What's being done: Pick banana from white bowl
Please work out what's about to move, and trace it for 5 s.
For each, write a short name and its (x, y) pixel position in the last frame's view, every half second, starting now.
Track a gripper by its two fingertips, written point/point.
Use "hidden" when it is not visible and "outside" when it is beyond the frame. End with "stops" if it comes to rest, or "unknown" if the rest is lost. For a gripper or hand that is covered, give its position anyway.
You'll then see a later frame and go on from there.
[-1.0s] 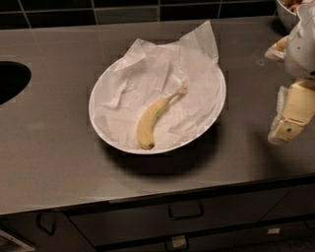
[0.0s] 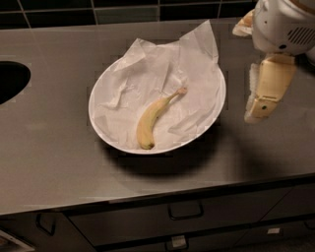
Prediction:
robot gripper: (234, 33)/(250, 121) (184, 31)/(214, 110) (148, 54)/(184, 116) (149, 58)/(181, 115) (153, 70)/(173, 110) (151, 81)/(168, 112) (147, 89)/(165, 117) (145, 94)/(163, 121) (144, 99)/(160, 123) (144, 101)/(161, 124) (144, 103)/(161, 125)

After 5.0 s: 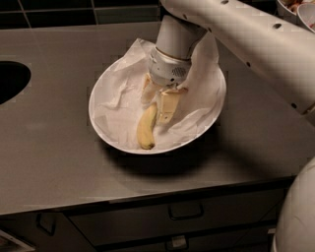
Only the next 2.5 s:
yellow banana: (154, 115) (153, 117) (153, 120) (152, 113) (154, 107) (157, 102)
white paper liner: (162, 93) (164, 96) (167, 101) (167, 99) (167, 96) (167, 95)
robot gripper: (144, 103)/(161, 125) (148, 109)/(157, 124) (151, 111)/(157, 123) (150, 104)/(158, 116) (153, 94)/(161, 108) (156, 88)/(164, 102)

